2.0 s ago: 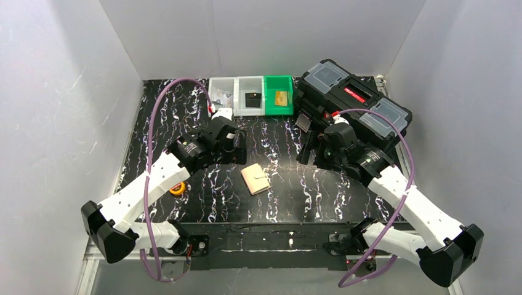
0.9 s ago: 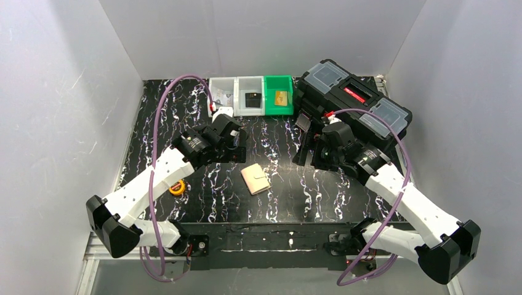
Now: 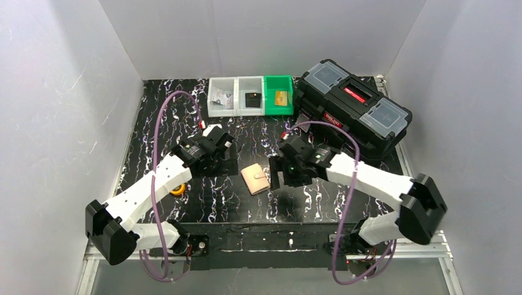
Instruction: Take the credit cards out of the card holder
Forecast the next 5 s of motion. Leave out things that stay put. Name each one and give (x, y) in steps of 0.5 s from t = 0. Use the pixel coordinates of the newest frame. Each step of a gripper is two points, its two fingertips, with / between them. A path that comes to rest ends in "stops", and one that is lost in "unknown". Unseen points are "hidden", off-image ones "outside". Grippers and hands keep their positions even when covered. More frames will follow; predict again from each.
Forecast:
robot's left gripper: (207, 174)/(232, 171) (196, 179)/(219, 170) (198, 180)/(221, 171) (200, 179)/(223, 170) (201, 180)/(224, 170) (204, 181)/(227, 171) (216, 184)/(238, 175) (233, 188)/(248, 182) (242, 190)/(249, 187) stops
robot's right gripper: (271, 187)/(293, 185) (254, 178)/(265, 176) (250, 174)/(258, 172) (253, 178)/(261, 175) (253, 177)/(261, 175) (257, 178)/(257, 178) (258, 183)/(258, 183) (259, 183)/(259, 183) (258, 182)/(261, 182) (255, 178)/(265, 178) (259, 181)/(266, 181)

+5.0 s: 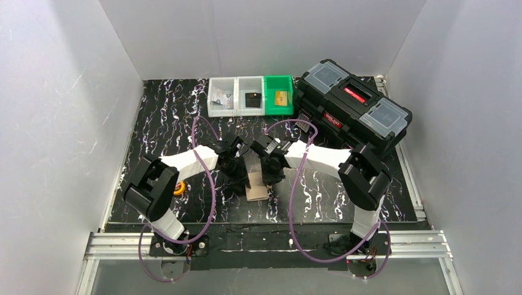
robot's left gripper: (243, 190)/(249, 187) (238, 189)/(248, 186) (235, 180)/(247, 177) (234, 179)/(245, 176) (236, 181)/(244, 179) (242, 185)/(246, 184) (251, 184)/(254, 183) (262, 182)/(264, 181) (268, 182)/(270, 181) (266, 178)/(269, 176) (242, 168)/(247, 165)
robot's right gripper: (265, 183)/(269, 183) (272, 182)/(272, 182) (269, 175)/(269, 175) (262, 172)/(262, 172) (280, 181)/(280, 181) (288, 183)/(288, 183) (288, 180)/(288, 180) (284, 177)/(287, 178) (277, 172)/(285, 173) (274, 183)/(282, 183) (252, 179)/(271, 177)

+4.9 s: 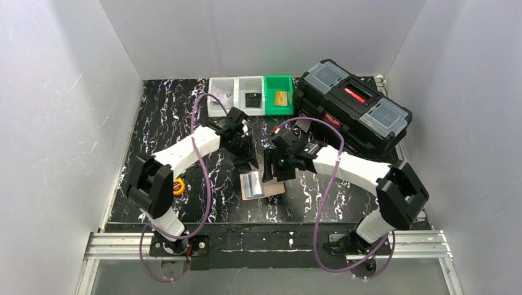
robot's left gripper: (252, 169)/(257, 167) (237, 176)/(242, 173) (238, 177)/(243, 175) (245, 182)/(248, 181) (256, 182)/(257, 182) (255, 184)/(256, 184) (256, 184)/(258, 183) (258, 185)/(261, 185) (253, 180)/(260, 179) (257, 180)/(264, 179) (262, 180)/(269, 179)
robot's right gripper: (262, 180)/(276, 179) (250, 182)/(269, 178) (258, 184)/(266, 182) (260, 185)/(265, 184) (258, 183)/(267, 182) (258, 186)/(271, 184) (262, 191)/(276, 188) (265, 193)/(272, 191) (266, 192)/(270, 192) (267, 192)/(270, 192) (265, 189)/(272, 188)

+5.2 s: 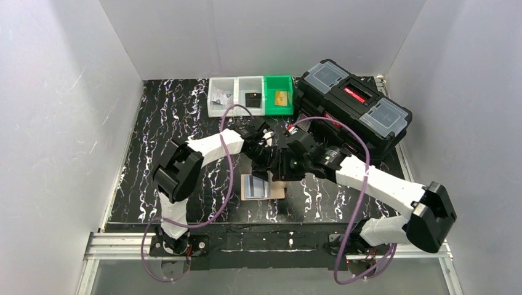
white card with black stripe: (256, 186) (256, 186) (256, 186) (256, 186) (256, 186) (257, 186) (258, 186) (258, 186) (259, 186) (262, 186) (267, 185)
robot's left gripper: (271, 181)/(280, 179) (275, 184)/(287, 181) (264, 172)/(277, 169) (246, 176)/(255, 173) (248, 180)/(249, 180) (251, 186)/(251, 186) stops
robot's right gripper: (272, 178)/(281, 178) (279, 186)/(287, 186) (268, 183)/(275, 183) (256, 183)/(261, 184) (261, 186)/(265, 188) (261, 188)/(265, 189) (262, 188)/(265, 189) (263, 190)/(265, 191) (264, 190)/(264, 190) (268, 190)/(268, 190) (274, 188)/(274, 188)

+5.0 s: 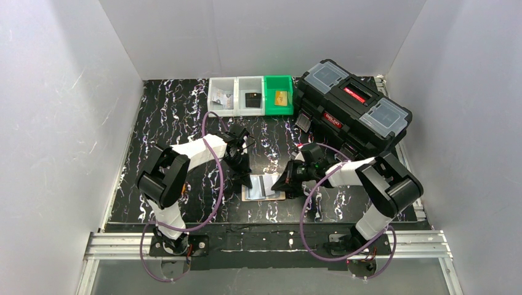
white card with black stripe: (267, 185) (271, 181) (270, 169) (269, 154) (265, 149) (265, 148) (252, 133) (228, 114) (221, 101) stops
robot's left gripper: (251, 187)/(251, 187) (249, 186)/(249, 186) (248, 170)/(259, 166) (254, 153)/(264, 145) (260, 149)/(265, 144) (263, 144)/(263, 144) (245, 119)/(245, 119) (222, 103)/(222, 103) (220, 94)/(220, 94) (217, 94)/(226, 89) (216, 107)/(226, 101)
robot's right gripper: (272, 188)/(272, 188) (277, 187)/(277, 187) (275, 173)/(275, 173) (273, 156)/(273, 156) (271, 152)/(271, 152) (269, 149)/(274, 157) (278, 152)/(292, 161) (285, 158)/(301, 166) (287, 161)/(304, 169) (288, 162)/(305, 170) (281, 165)/(300, 172)

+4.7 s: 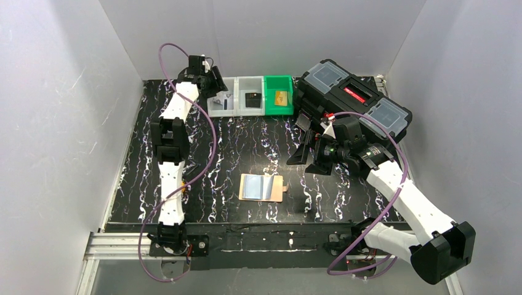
robot's left gripper: (217, 93)/(226, 88) (217, 110)/(227, 104) (225, 156)/(236, 152) (216, 175)/(229, 171) (221, 181)/(233, 177) (226, 181)/(236, 177) (236, 186)/(242, 183) (245, 188)/(251, 185) (251, 189)/(255, 187) stops
robot's right gripper: (288, 162)/(305, 170) (280, 166)/(299, 173) (258, 173)/(278, 176) (247, 177)/(264, 178) (245, 186)/(262, 186) (251, 190)/(261, 188) (256, 189)/(259, 189) (257, 190)/(258, 190) (257, 189)/(258, 190) (257, 189)/(260, 189) (256, 183)/(266, 183)

